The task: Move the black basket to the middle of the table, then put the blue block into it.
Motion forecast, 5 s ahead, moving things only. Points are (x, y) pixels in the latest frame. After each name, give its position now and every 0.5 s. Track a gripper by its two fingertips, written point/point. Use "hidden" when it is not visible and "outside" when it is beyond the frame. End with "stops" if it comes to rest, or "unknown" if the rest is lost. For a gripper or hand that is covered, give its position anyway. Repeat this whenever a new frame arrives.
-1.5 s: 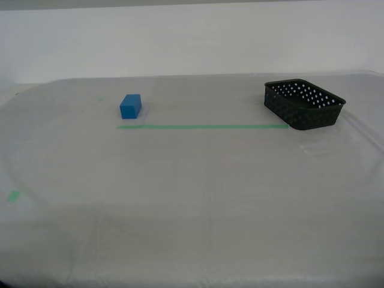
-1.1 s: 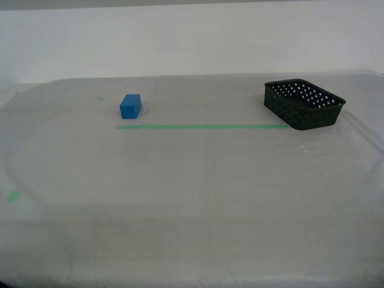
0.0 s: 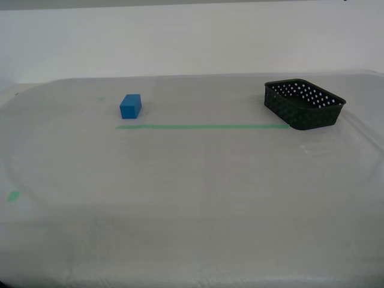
black perforated basket: (304, 104) (304, 104) (304, 104) (304, 104) (304, 104) (304, 104) (304, 104) (304, 104) (303, 104) (302, 103) (301, 87)
robot's right gripper: (345, 0)/outside (333, 41)/(365, 35) (323, 66)/(353, 61) (313, 90)/(341, 86) (306, 90)/(333, 86) (303, 100)/(329, 96) (305, 106)/(326, 103) (305, 105)/(325, 102) (309, 104)/(321, 103) (315, 105)/(316, 105) (315, 90)/(315, 90)

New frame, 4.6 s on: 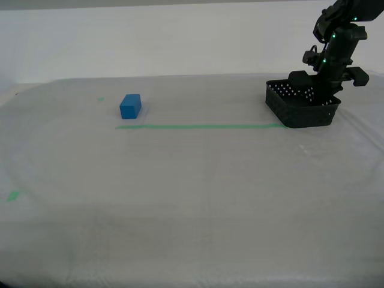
black perforated basket: (302, 103) (301, 85) (288, 75) (263, 73) (222, 76) (206, 93) (209, 100) (210, 104) (208, 116) (208, 120) (208, 124)
robot's right gripper: (315, 105)/(315, 105) (316, 87)/(316, 87) (311, 71)/(311, 71) (281, 74)/(281, 74) (242, 77)/(242, 77) (231, 94)/(231, 94) (234, 104)/(234, 104) (234, 106)/(234, 106) (233, 118)/(233, 118) (231, 123)/(232, 123) (231, 124)/(231, 124)

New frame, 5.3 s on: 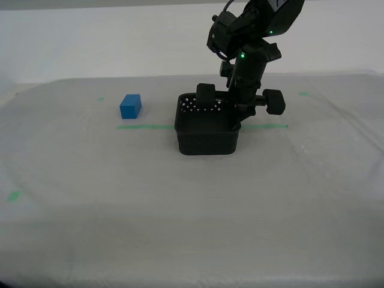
robot's right gripper: (231, 124)/(231, 124) (231, 124)/(231, 124) (231, 124)/(231, 124) (221, 123)/(246, 123) (211, 116)/(243, 117) (210, 102)/(242, 100) (222, 77)/(256, 74) (269, 70)/(305, 67) (311, 71)/(349, 68) (321, 75)/(358, 75) (320, 76)/(356, 75)

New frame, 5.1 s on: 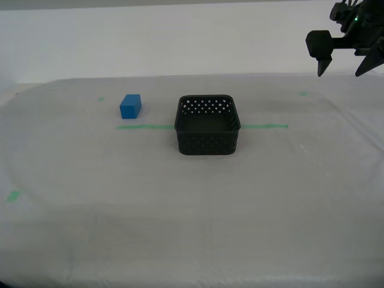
robot's left gripper: outside outside outside outside outside outside outside outside outside (59, 7)/(59, 7) (77, 5)/(77, 5)

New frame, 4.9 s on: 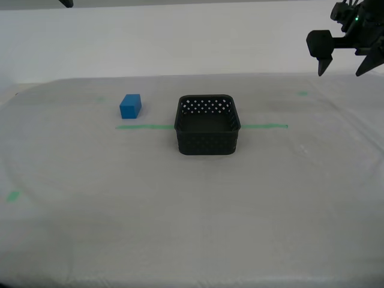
robot's left gripper: (71, 7)/(71, 7) (91, 9)/(96, 9) (83, 11)/(108, 10) (80, 10)/(115, 8) (78, 10)/(115, 8) (84, 20)/(120, 17) (90, 25)/(124, 22) (95, 40)/(128, 37) (99, 50)/(131, 47) (99, 56)/(130, 52) (111, 73)/(140, 70)

